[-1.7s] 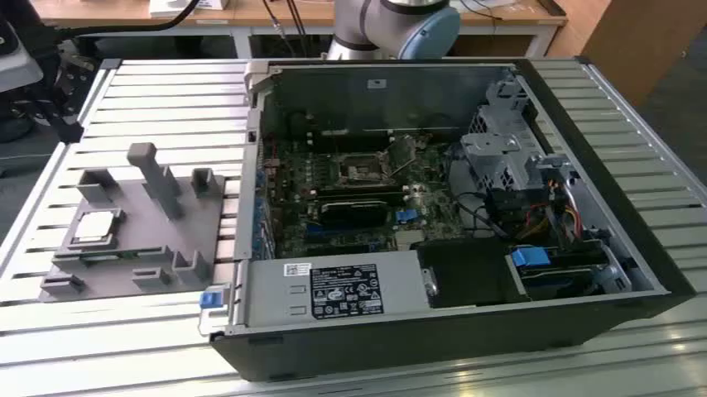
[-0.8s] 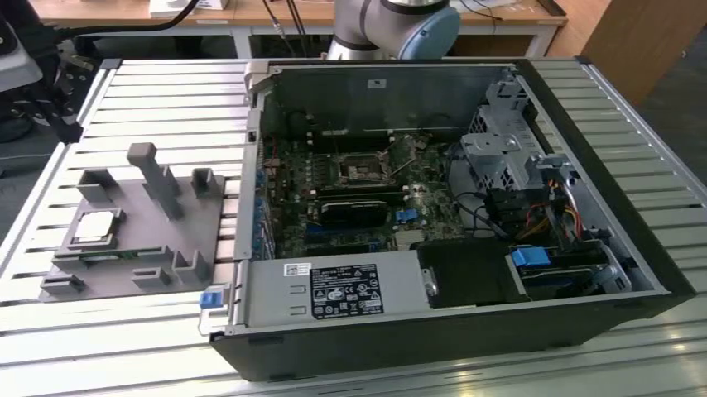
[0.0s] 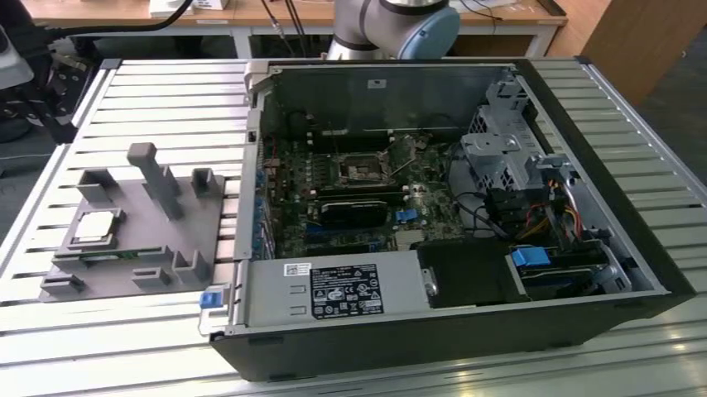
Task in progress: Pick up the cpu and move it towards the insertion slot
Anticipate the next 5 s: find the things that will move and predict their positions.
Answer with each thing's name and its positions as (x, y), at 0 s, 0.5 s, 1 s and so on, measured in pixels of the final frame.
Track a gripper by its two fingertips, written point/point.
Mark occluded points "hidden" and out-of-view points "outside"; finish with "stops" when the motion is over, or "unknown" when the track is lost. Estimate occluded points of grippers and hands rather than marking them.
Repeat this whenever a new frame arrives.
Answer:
gripper: (66, 136)/(66, 136) (61, 136)/(60, 136) (54, 137)/(54, 137) (48, 137)/(48, 137) (41, 138)/(40, 138) (35, 139)/(34, 139) (33, 140)/(32, 140) (33, 145)/(32, 145) (35, 149)/(34, 149) (37, 152)/(37, 152) (46, 153)/(30, 154)

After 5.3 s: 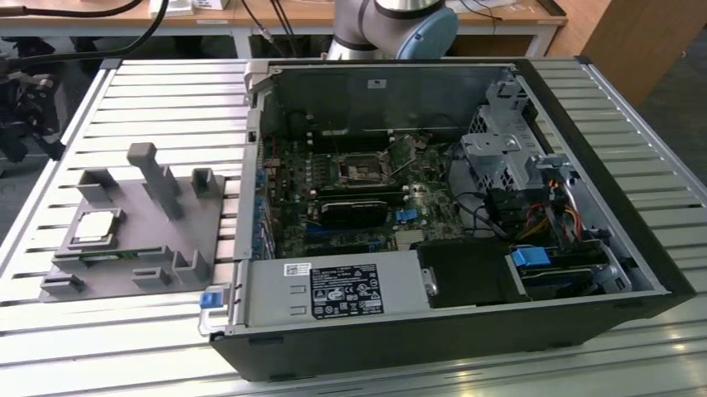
gripper: (53, 154)/(23, 156) (60, 156)/(19, 158) (61, 158)/(20, 161) (64, 161)/(20, 163) (66, 163)/(19, 165) (67, 165)/(20, 168) (69, 166)/(17, 169) (70, 169)/(18, 172) (73, 172)/(21, 175) (75, 175)/(24, 178) (77, 177)/(26, 180)

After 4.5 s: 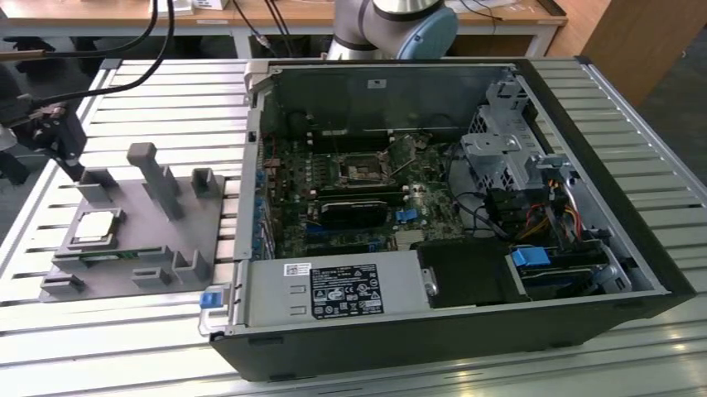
gripper: (75, 175)/(24, 178) (77, 177)/(26, 180) (78, 179)/(28, 182) (80, 181)/(30, 184) (81, 183)/(32, 186) (83, 185)/(34, 188) (85, 187)/(36, 190) (86, 189)/(38, 193) (88, 191)/(40, 195) (89, 194)/(41, 197) (91, 196)/(43, 200)

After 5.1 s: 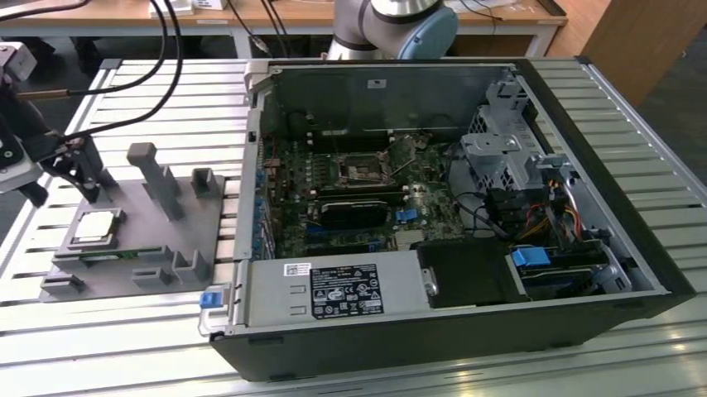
gripper: (91, 197)/(44, 200) (92, 198)/(45, 202) (94, 200)/(47, 204) (95, 202)/(48, 205) (96, 203)/(50, 207) (98, 206)/(52, 209) (100, 207)/(54, 211) (101, 208)/(55, 212) (102, 210)/(57, 213) stops

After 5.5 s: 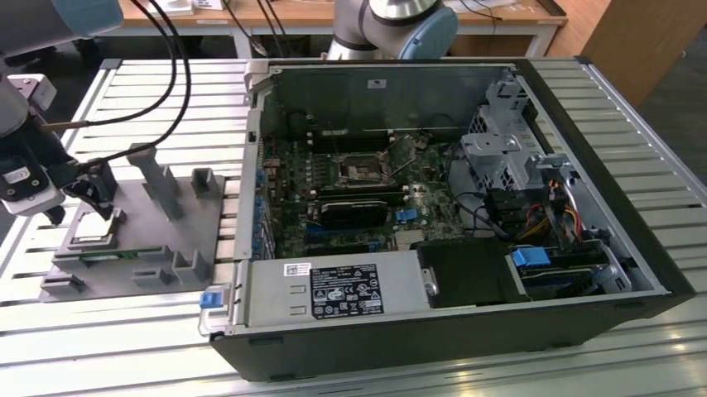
gripper: (106, 215)/(61, 218) (108, 217)/(64, 220) (109, 219)/(66, 223) (111, 221)/(68, 225) (115, 222)/(67, 226) (116, 223)/(69, 227) (115, 224)/(73, 228) (115, 225)/(74, 228) stops

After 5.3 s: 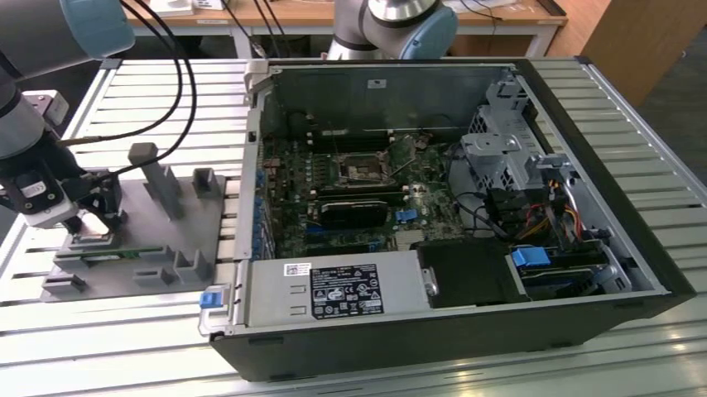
silver square CPU: (95, 223) (93, 220) (90, 218) (88, 216) (85, 213) (83, 210) (80, 208) (80, 206) stops
gripper: (110, 224)/(78, 227) (108, 222)/(76, 225) (106, 220)/(74, 223) (105, 219)/(72, 221) (103, 216)/(70, 219) (101, 213)/(67, 216) (99, 211)/(65, 214) (98, 210)/(64, 212) (97, 208)/(63, 211) stops

